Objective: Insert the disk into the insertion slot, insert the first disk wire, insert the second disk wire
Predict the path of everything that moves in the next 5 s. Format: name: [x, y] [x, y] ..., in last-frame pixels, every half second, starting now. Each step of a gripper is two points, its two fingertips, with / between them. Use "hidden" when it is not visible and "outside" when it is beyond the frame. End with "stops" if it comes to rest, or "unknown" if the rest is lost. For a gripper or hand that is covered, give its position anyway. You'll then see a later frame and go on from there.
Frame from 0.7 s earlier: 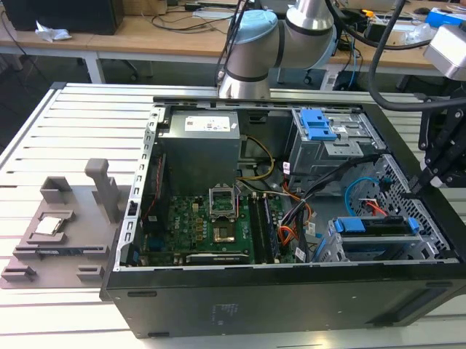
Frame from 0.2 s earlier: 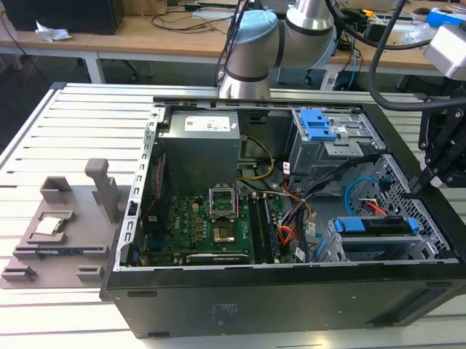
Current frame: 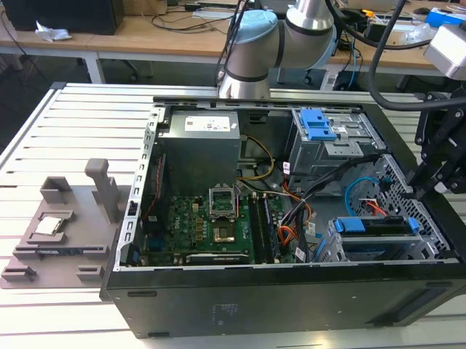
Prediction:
gripper: [418, 187]/[421, 192] [408, 172]/[417, 185] [396, 170]/[404, 182] [391, 169]/[399, 181] [385, 171]/[394, 183] [380, 172]/[389, 183] [378, 177]/[387, 188] [379, 178]/[386, 187] [381, 181]/[384, 185] [385, 188]/[388, 192] [389, 198]/[392, 202]

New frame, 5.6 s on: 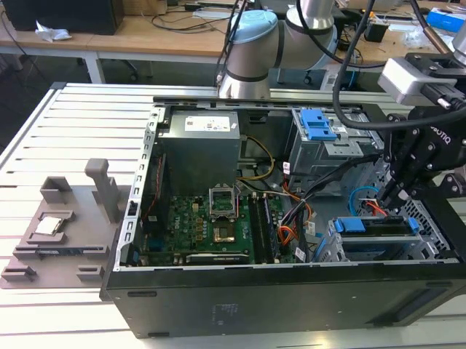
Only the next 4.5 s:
gripper: [388, 198]/[390, 202] [387, 200]/[389, 204] [384, 203]/[387, 207] [382, 207]/[384, 211] [381, 209]/[383, 213] [380, 212]/[383, 217] [380, 213]/[382, 217] [379, 213]/[381, 217] [379, 216]/[381, 220] [378, 217]/[380, 221]

